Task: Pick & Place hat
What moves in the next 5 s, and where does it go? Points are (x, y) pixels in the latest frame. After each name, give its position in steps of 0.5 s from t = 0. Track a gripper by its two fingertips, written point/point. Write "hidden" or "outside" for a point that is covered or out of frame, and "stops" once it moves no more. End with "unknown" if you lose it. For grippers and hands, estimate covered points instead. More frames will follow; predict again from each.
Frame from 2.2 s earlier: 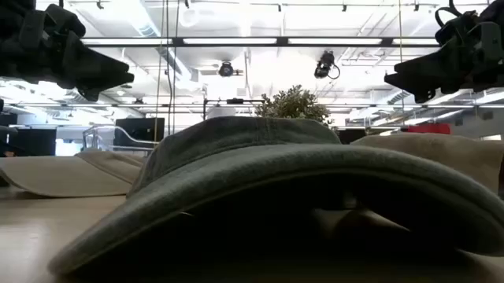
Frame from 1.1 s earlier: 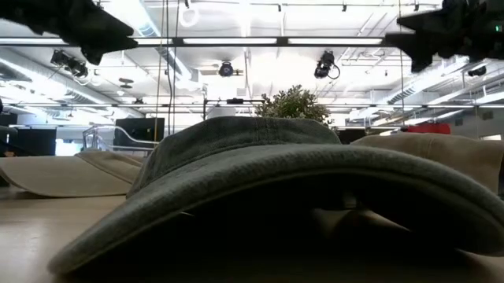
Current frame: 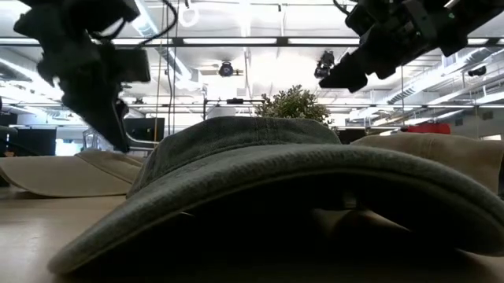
beige cap: (85, 175) (87, 176) (110, 152) (141, 110) (143, 94) (134, 136) (121, 154) (126, 156) stops
clear plastic bin: (138, 156) (138, 156) (138, 156) (138, 156) (138, 156) (132, 156) (124, 156) stops
robot's left gripper: (128, 154)/(123, 151) (110, 190)/(108, 191) (158, 141)/(157, 141) (184, 62)/(184, 62) (162, 82)/(162, 82) (148, 131)/(148, 131) (140, 143)/(138, 146) (200, 102)/(201, 103) (235, 131)/(233, 137) (227, 154)/(225, 158) (216, 126)/(216, 126)
robot's right gripper: (330, 75)/(320, 85) (330, 85)/(319, 95) (330, 85)/(319, 94) (330, 85)/(319, 94) (329, 84)/(318, 94) (329, 84)/(318, 93) (329, 85)/(318, 92) (328, 83)/(317, 91) (328, 82)/(318, 92) (330, 85)/(319, 95) (333, 90)/(322, 100)

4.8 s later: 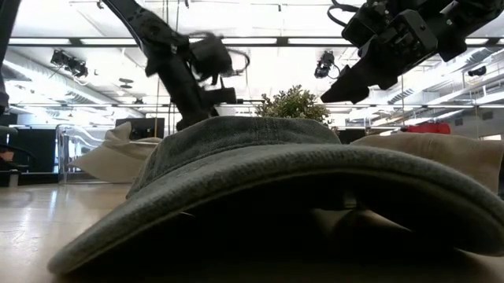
beige cap: hidden (176, 85) (124, 122) (126, 142) (126, 150) stops
beige cap: (417, 169) (417, 169) (417, 169) (417, 169) (417, 169) (417, 169) (416, 169) (411, 172) (337, 114) (284, 68) (257, 96)
washed green cap: (276, 195) (276, 195) (276, 195) (276, 195) (276, 195) (276, 195) (276, 195) (276, 195) (257, 194) (252, 192) (252, 192)
robot's left gripper: (224, 156)/(224, 156) (180, 70)/(180, 70) (132, 111)/(132, 111) (139, 126)/(139, 126) (137, 133)/(133, 138) (172, 100)/(171, 99) (179, 98)/(177, 95) (179, 97)/(178, 94) (180, 97)/(178, 94) (205, 57)/(201, 49) (207, 47)/(203, 40)
robot's right gripper: (332, 89)/(322, 99) (333, 91)/(323, 101) (332, 90)/(321, 99) (333, 91)/(321, 99) (333, 91)/(321, 98) (329, 83)/(318, 94) (370, 109)/(360, 127) (371, 167)/(364, 176) (338, 110)/(337, 111) (288, 49)/(288, 49) (283, 109)/(283, 109)

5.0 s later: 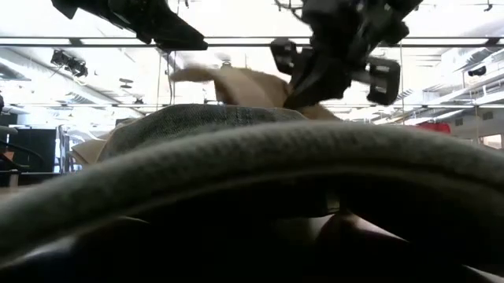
beige cap: (257, 96) (240, 107) (226, 110) (212, 94) (198, 77) (184, 68) (170, 85) (155, 102) (144, 115) (143, 122) (145, 126)
robot's left gripper: (207, 47)/(203, 40) (232, 85)/(226, 85) (223, 98)/(221, 88) (221, 97)/(218, 88) (214, 99)/(214, 98) (184, 37)/(184, 37) (154, 58)/(154, 58) (147, 95)/(147, 95) (133, 109)/(133, 109) (160, 113)/(158, 114) (146, 123)/(145, 124)
robot's right gripper: (283, 109)/(283, 109) (271, 121)/(270, 121) (279, 133)/(279, 133) (261, 114)/(259, 112) (267, 120)/(261, 112) (282, 134)/(272, 123) (279, 131)/(269, 120) stops

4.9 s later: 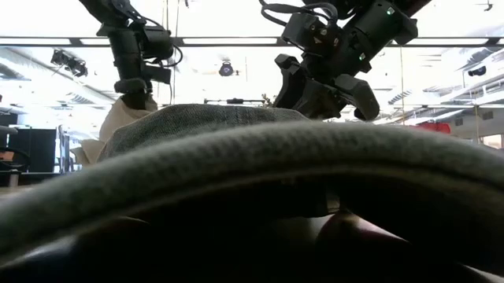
beige cap: (143, 127) (150, 119) (148, 129) (147, 129) (145, 130) (137, 112) (125, 135) (124, 142) (126, 143) stops
robot's left gripper: (147, 124)/(145, 125) (157, 104)/(157, 105) (161, 84)/(163, 84) (165, 117)/(169, 122) (165, 126)/(166, 126) (151, 99)/(151, 99) (132, 127)/(132, 127) (141, 140)/(139, 142) (146, 99)/(147, 103) (174, 53)/(177, 49) (193, 96)/(193, 89)
robot's right gripper: (278, 131)/(268, 122) (277, 132)/(268, 123) (277, 132)/(268, 123) (278, 131)/(268, 123) (278, 131)/(268, 123) (278, 131)/(268, 123) (278, 131)/(268, 123) (278, 131)/(268, 123) (274, 117)/(265, 109) (296, 87)/(280, 85) (327, 75)/(298, 87)

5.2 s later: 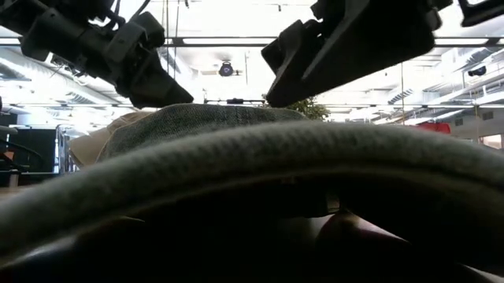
washed green cap: (252, 192) (250, 197) (269, 128) (382, 82) (400, 106) (395, 133) (391, 155) (390, 164) stops
dark green cap: hidden (479, 174) (479, 174) (479, 174) (479, 174) (479, 174) (479, 174) (479, 174) (479, 174) (468, 149) (457, 124)
robot's left gripper: (191, 107)/(192, 101) (191, 109)/(193, 102) (190, 112)/(191, 106) (189, 113)/(191, 106) (190, 113)/(191, 106) (190, 112)/(191, 105) (190, 112)/(191, 106) (190, 112)/(191, 106) (189, 113)/(191, 107) (188, 115)/(189, 109) (187, 117)/(188, 111)
robot's right gripper: (310, 86)/(276, 99) (318, 170)/(260, 172) (310, 104)/(306, 104) (373, 64)/(373, 64) (389, 95)/(389, 95) (372, 143)/(374, 143) (363, 146)/(371, 144) (433, 108)/(427, 110) outside outside (433, 56)/(433, 56)

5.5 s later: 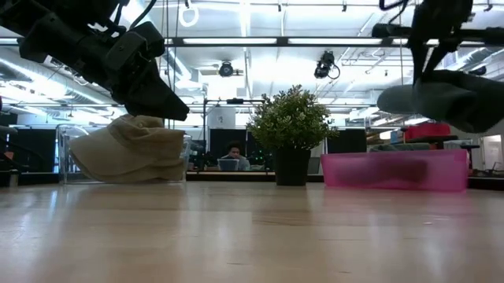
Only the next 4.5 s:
dark green cap: (446, 100) (413, 127) (409, 137) (413, 143) (415, 146) stops
robot's left gripper: (186, 118)/(188, 112) (186, 118)/(188, 112) (186, 118)/(188, 112) (190, 105)/(190, 95) (190, 14)/outside (160, 36)/outside (45, 87)/(45, 65) outside outside outside
robot's right gripper: (418, 88)/(418, 88) (388, 117)/(388, 117) (393, 143)/(385, 140) (399, 133)/(386, 128) (370, 74)/(360, 74) outside outside (343, 6)/(332, 13) (336, 40)/(324, 44) (321, 52)/(309, 53)

